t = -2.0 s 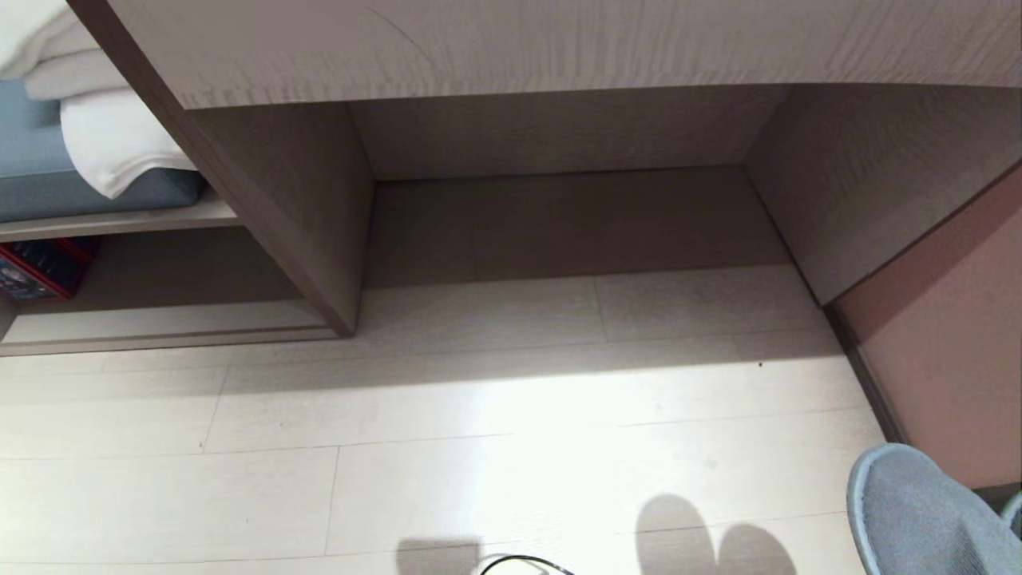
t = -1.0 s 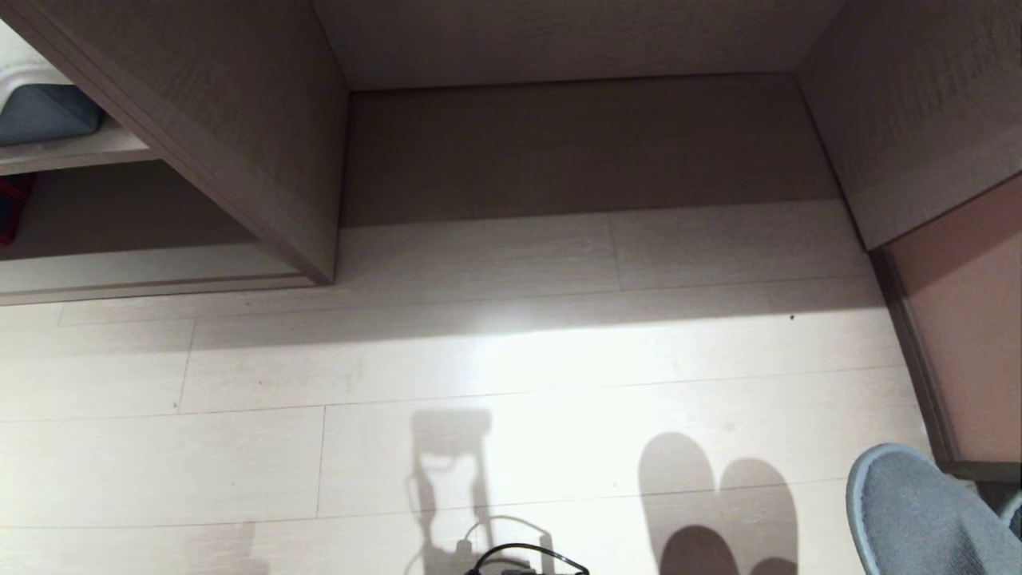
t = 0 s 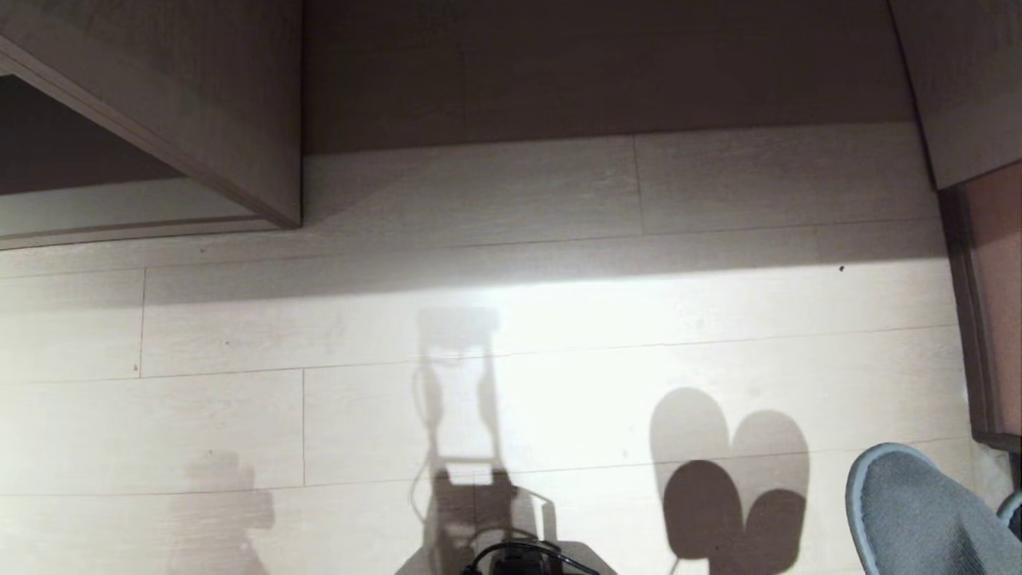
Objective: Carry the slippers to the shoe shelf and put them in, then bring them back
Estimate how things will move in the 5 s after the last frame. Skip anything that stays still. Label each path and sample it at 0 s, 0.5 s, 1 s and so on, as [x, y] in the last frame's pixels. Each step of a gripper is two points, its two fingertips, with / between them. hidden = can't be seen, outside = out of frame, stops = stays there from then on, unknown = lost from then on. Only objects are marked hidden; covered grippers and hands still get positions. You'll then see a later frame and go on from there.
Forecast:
gray slipper: [939, 529] [939, 529] [958, 467] [934, 392] [813, 320] [724, 273] [707, 273] stops
gray slipper: [1016, 519] [1016, 519] hidden hidden hidden [809, 288] [782, 286] stops
robot's right gripper: outside outside outside [1003, 369]/[1007, 369] [811, 276]/[814, 276] [754, 279]/[788, 276] [745, 341]/[795, 335] [819, 340]/[856, 333] [1014, 395]/[1017, 394] outside outside

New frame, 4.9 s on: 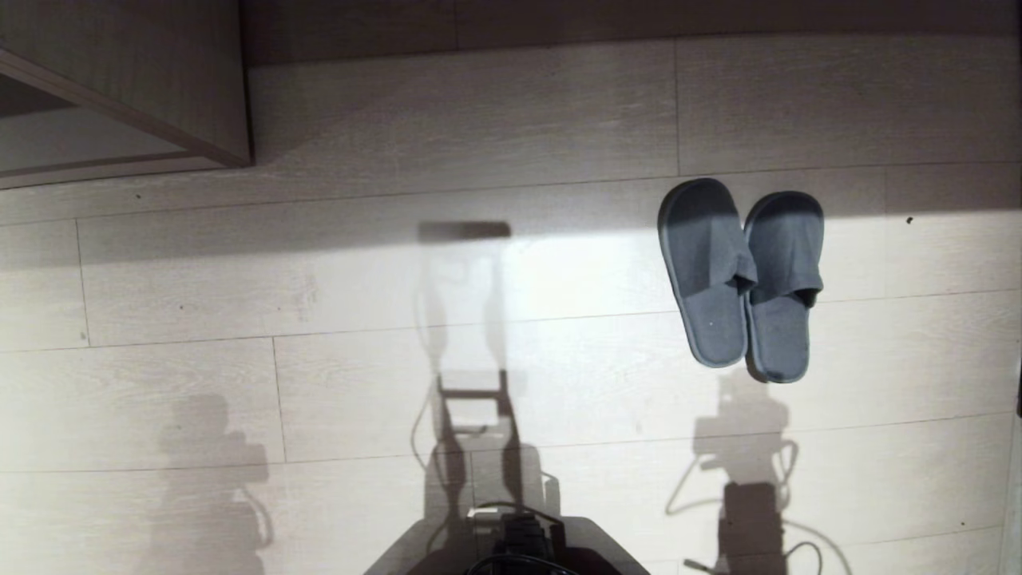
gray slipper: [707, 273] [707, 273] [707, 273] [702, 279] [684, 300] [668, 322] [656, 344] [647, 366] [640, 388] [634, 410] [631, 433]
gray slipper: [782, 286] [782, 286] [782, 286] [775, 292] [752, 311] [731, 333] [715, 354] [702, 375] [692, 396] [685, 418] [680, 440]

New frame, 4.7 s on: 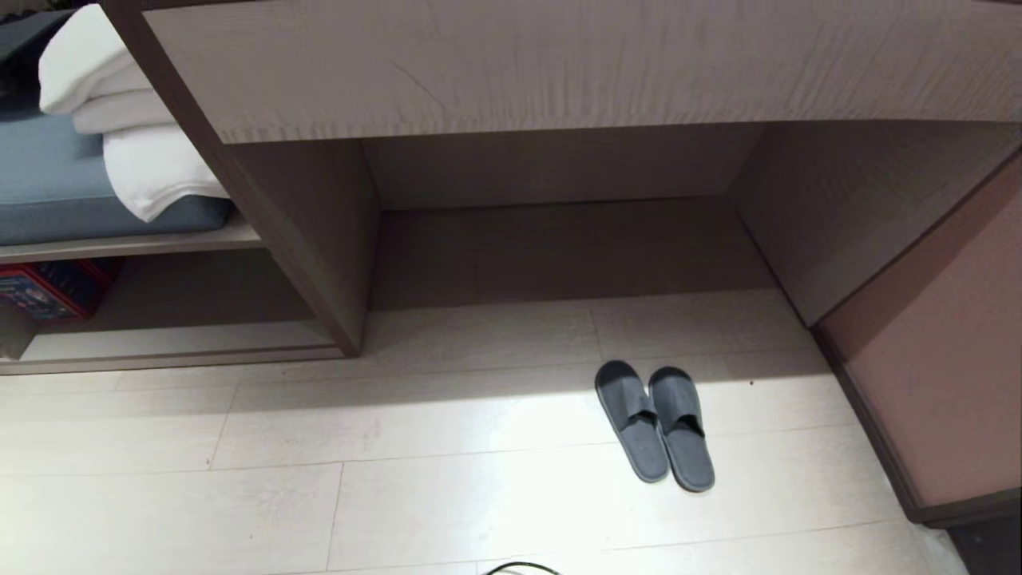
gray slipper: [632, 420] [629, 444] [626, 468] [623, 492] [623, 507] [644, 512] [679, 511] [715, 510] [751, 507] [786, 505] [822, 502]
gray slipper: [682, 428] [678, 451] [674, 475] [670, 498] [669, 514] [691, 518] [727, 517] [762, 516] [798, 513] [833, 510] [868, 506]

